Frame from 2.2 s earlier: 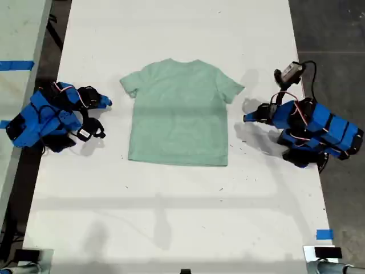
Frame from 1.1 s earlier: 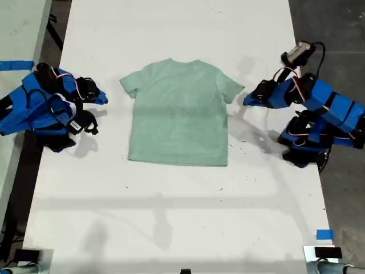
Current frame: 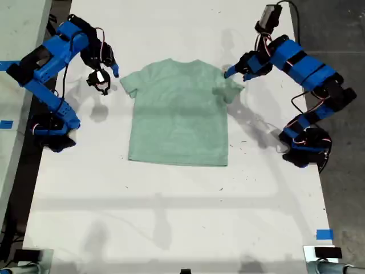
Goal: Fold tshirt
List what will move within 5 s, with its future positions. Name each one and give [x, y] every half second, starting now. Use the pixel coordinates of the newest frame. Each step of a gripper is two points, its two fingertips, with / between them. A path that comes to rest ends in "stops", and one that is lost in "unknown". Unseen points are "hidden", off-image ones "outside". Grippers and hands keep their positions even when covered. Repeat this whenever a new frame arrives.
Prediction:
mint green t-shirt: [180, 112] [180, 112] [182, 111] [186, 111] [186, 111] [182, 113] [181, 113] [181, 113] [178, 112] [175, 110] [172, 109]
left gripper: [117, 77]/[106, 79] [122, 78]/[107, 81] [122, 79]/[108, 82] [123, 79]/[108, 82] [123, 79]/[108, 82] [124, 80]/[109, 83] [126, 81]/[111, 84] [138, 78]/[123, 81] [139, 75]/[127, 78] [137, 73]/[129, 75] [134, 70]/[132, 72]
right gripper: [225, 77]/[243, 81] [221, 84]/[242, 86] [231, 88]/[240, 88] [237, 89]/[240, 88] [231, 80]/[233, 79] [206, 84]/[209, 83] [186, 86]/[200, 87] [197, 83]/[212, 84] [204, 83]/[218, 84] [208, 85]/[222, 86] [212, 86]/[226, 87]

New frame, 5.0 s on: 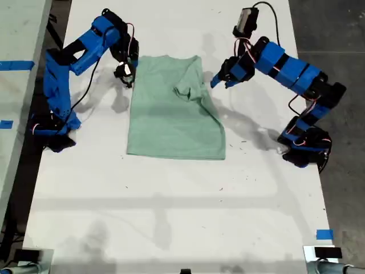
mint green t-shirt: [172, 109] [173, 110] [175, 112] [177, 114] [177, 114] [177, 114] [178, 114] [182, 114] [183, 114] [182, 114] [179, 113]
left gripper: [134, 70]/[132, 72] [145, 74]/[138, 76] [159, 81]/[146, 82] [166, 90]/[148, 92] [145, 111]/[126, 110] [139, 122]/[120, 119] [141, 123]/[122, 121] [140, 124]/[122, 121] [141, 124]/[122, 121] [141, 125]/[123, 122] [144, 125]/[126, 122]
right gripper: [212, 86]/[226, 87] [216, 89]/[230, 90] [220, 91]/[234, 92] [223, 96]/[237, 97] [221, 116]/[238, 116] [216, 132]/[234, 131] [213, 138]/[229, 136] [222, 137]/[225, 136] [217, 132]/[220, 132] [205, 133]/[208, 132] [184, 135]/[198, 135]

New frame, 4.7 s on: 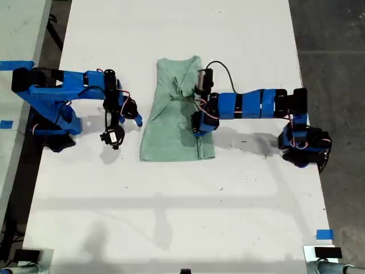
left gripper: [141, 126]/[123, 123] [145, 124]/[128, 121] [149, 128]/[131, 126] [146, 131]/[138, 130] [143, 133]/[140, 132] [148, 126]/[145, 125] [170, 131]/[167, 130] [189, 136]/[171, 132] [169, 137]/[156, 133] [166, 148]/[154, 143] [172, 150]/[156, 146]
right gripper: [196, 136]/[198, 135] [176, 135]/[198, 134] [197, 122]/[220, 123] [210, 123]/[233, 124] [215, 124]/[237, 126] [217, 124]/[238, 126] [218, 124]/[240, 127] [219, 125]/[240, 127] [217, 128]/[238, 130] [207, 138]/[229, 139] [196, 148]/[217, 146]

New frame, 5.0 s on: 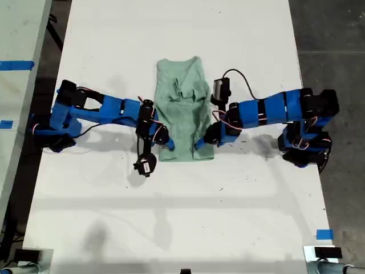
mint green t-shirt: [184, 111] [183, 111] [182, 111] [183, 116] [185, 103] [186, 97] stops
left gripper: [172, 150]/[156, 146] [170, 151]/[160, 149] [162, 151]/[160, 150] [160, 152]/[157, 151] [162, 125]/[159, 124] [160, 99]/[157, 99] [150, 93]/[146, 94] [138, 93]/[133, 94] [121, 121]/[118, 122] [117, 121]/[115, 124] [113, 143]/[111, 145]
right gripper: [196, 148]/[217, 146] [194, 152]/[207, 151] [201, 156]/[204, 154] [201, 154]/[204, 153] [202, 123]/[205, 121] [203, 96]/[206, 95] [218, 90]/[223, 91] [235, 88]/[243, 91] [241, 118]/[243, 120] [243, 123]/[244, 125] [243, 122]/[245, 125]

